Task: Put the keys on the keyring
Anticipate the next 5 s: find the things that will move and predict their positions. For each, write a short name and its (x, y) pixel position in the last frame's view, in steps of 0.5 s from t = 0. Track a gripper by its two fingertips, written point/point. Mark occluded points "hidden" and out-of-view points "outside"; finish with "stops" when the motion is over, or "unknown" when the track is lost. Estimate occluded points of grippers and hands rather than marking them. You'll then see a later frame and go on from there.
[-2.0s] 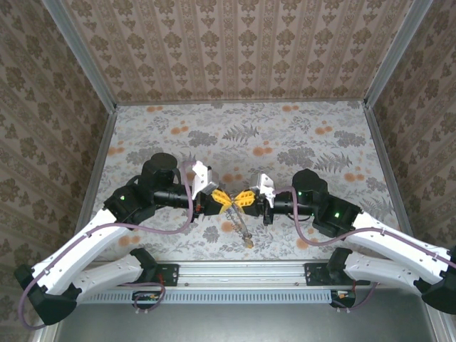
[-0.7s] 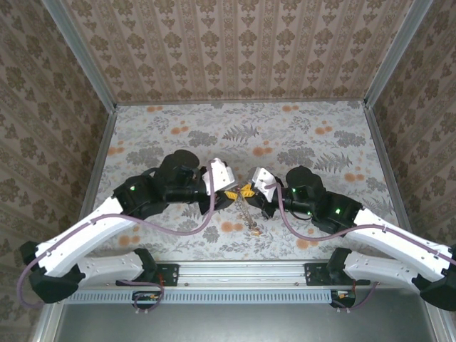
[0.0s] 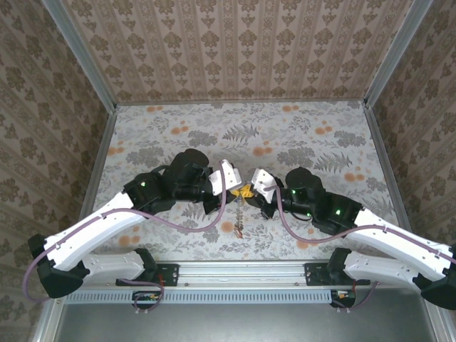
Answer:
metal keyring with keys: (240, 207) (238, 209) (232, 206) (231, 207) (235, 212) (235, 216) (234, 217) (231, 217) (232, 217) (235, 217) (236, 216)
robot's left gripper: (237, 192)/(238, 193) (232, 193)/(232, 193) (234, 192)/(234, 193) (235, 192)/(235, 192) (233, 198)/(233, 199) (233, 201)/(233, 201) (232, 202)/(232, 202) stops
robot's right gripper: (241, 192)/(241, 192) (237, 200)/(239, 194) (237, 202)/(237, 199) (236, 203)/(237, 198) (239, 203)/(240, 194) (236, 206)/(237, 198) (235, 206)/(236, 195) (233, 203)/(234, 196) (233, 207)/(233, 201) stops

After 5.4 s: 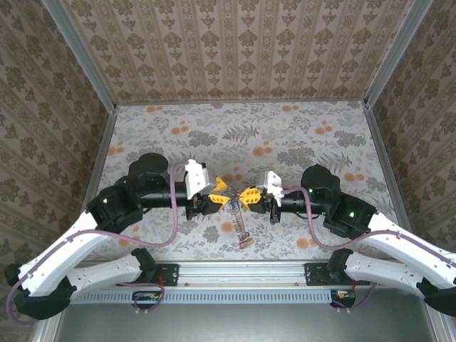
robot's left gripper: (226, 188)/(228, 199) (233, 191)/(236, 201) (237, 190)/(239, 198) (238, 195)/(238, 196) (236, 200)/(237, 201) (239, 201)/(239, 201) (240, 191)/(241, 198) (240, 197)/(240, 198) stops

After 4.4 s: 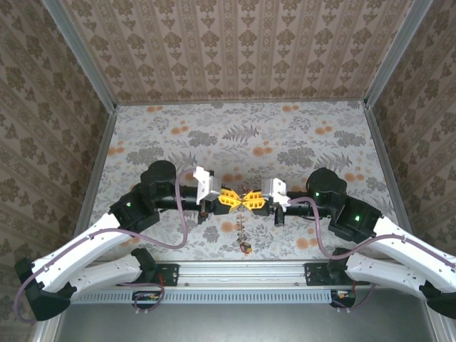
robot's right gripper: (243, 203)/(243, 202) (243, 200)/(243, 199) (243, 205)/(243, 204) (241, 213)/(241, 207) (243, 211)/(243, 209) (243, 206)/(244, 200) (250, 207)/(251, 197) (242, 206)/(243, 198) (241, 203)/(241, 200) stops

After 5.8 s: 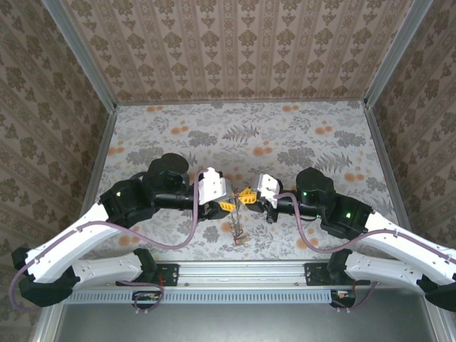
metal keyring with keys: (236, 212) (235, 214) (235, 215) (234, 216) (232, 218) (231, 220) (233, 217) (230, 216) (228, 215) stops
robot's left gripper: (233, 197)/(234, 207) (233, 195)/(235, 205) (235, 202)/(236, 202) (233, 204)/(233, 205) (234, 206)/(234, 207) (234, 203)/(234, 204) (234, 199)/(234, 200) (233, 200)/(233, 201) (232, 202)/(232, 203) (231, 201)/(231, 202) (231, 197)/(231, 197)
robot's right gripper: (239, 198)/(239, 197) (239, 200)/(239, 199) (239, 201)/(239, 200) (238, 204)/(239, 200) (239, 203)/(239, 202) (237, 203)/(237, 202) (241, 202)/(241, 201) (237, 204)/(237, 204) (246, 206)/(247, 200) (236, 209)/(236, 204) (237, 214)/(238, 207)

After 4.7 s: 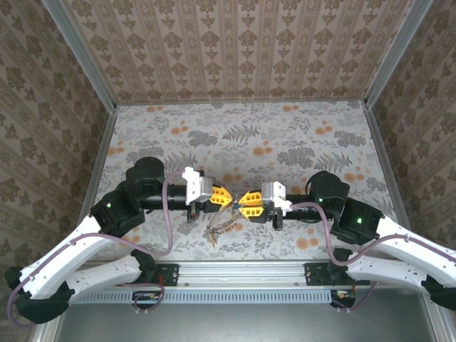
robot's right gripper: (239, 210)/(239, 203) (234, 211)/(234, 205) (234, 207)/(234, 200) (235, 204)/(236, 198) (234, 206)/(236, 197) (231, 204)/(231, 203) (235, 201)/(235, 200) (233, 200)/(233, 199) (234, 199)/(234, 198) (241, 198)/(244, 186) (257, 194)/(267, 177)

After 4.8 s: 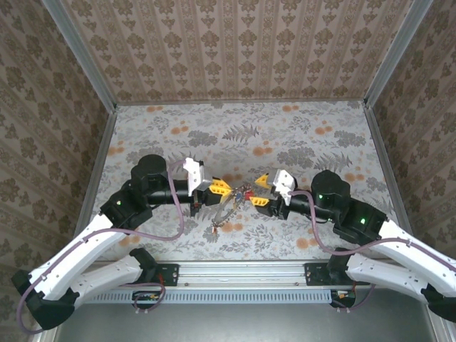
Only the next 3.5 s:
metal keyring with keys: (229, 207) (229, 210) (236, 201) stops
robot's left gripper: (230, 190)/(230, 191) (229, 196)/(229, 196) (245, 188)/(246, 189) (252, 183)/(256, 186) (188, 153)/(212, 162) (137, 167)/(164, 164) (131, 167)/(157, 163) (138, 164)/(162, 164)
robot's right gripper: (250, 197)/(256, 182) (261, 184)/(282, 164) (279, 171)/(304, 159) (288, 166)/(314, 158) (298, 165)/(326, 163) (305, 163)/(332, 162) (304, 160)/(330, 160) (309, 157)/(334, 159)

